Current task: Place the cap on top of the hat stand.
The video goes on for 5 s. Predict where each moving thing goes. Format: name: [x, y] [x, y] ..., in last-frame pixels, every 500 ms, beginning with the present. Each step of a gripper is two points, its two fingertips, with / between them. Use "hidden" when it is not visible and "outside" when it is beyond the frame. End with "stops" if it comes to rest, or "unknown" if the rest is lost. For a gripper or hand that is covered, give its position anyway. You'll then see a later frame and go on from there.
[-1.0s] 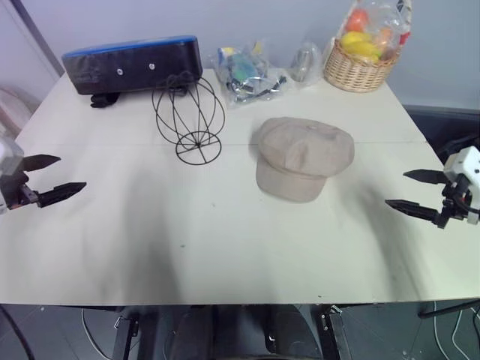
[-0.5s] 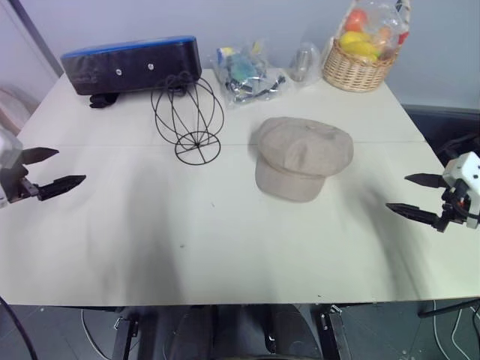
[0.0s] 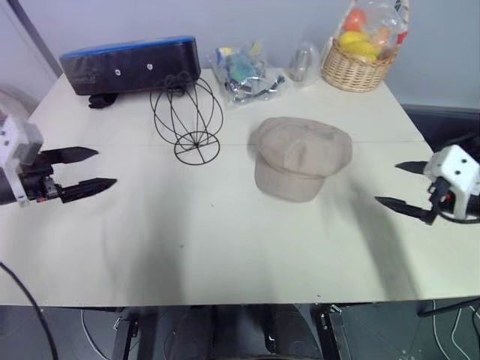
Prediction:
beige cap: [302, 157] [301, 156] [298, 151] [278, 142] [231, 127] [183, 113] [166, 113] [170, 112] [175, 112] stops
left gripper: [99, 152]/[117, 180] [152, 182]/[156, 220] [170, 178]/[174, 217] [158, 170]/[167, 205] [123, 150]/[140, 181] [88, 130]/[113, 157] [93, 124]/[116, 150] [134, 126]/[144, 152] [175, 128]/[172, 155] [175, 133]/[173, 155] [168, 134]/[166, 151]
right gripper: [395, 166]/[374, 197] [311, 173]/[297, 205] [293, 168]/[286, 190] [278, 166]/[274, 179] [240, 149]/[238, 162] [202, 131]/[201, 145] [204, 135]/[198, 155] [247, 141]/[241, 170] [289, 146]/[283, 184] [295, 136]/[288, 171] [301, 128]/[291, 160]

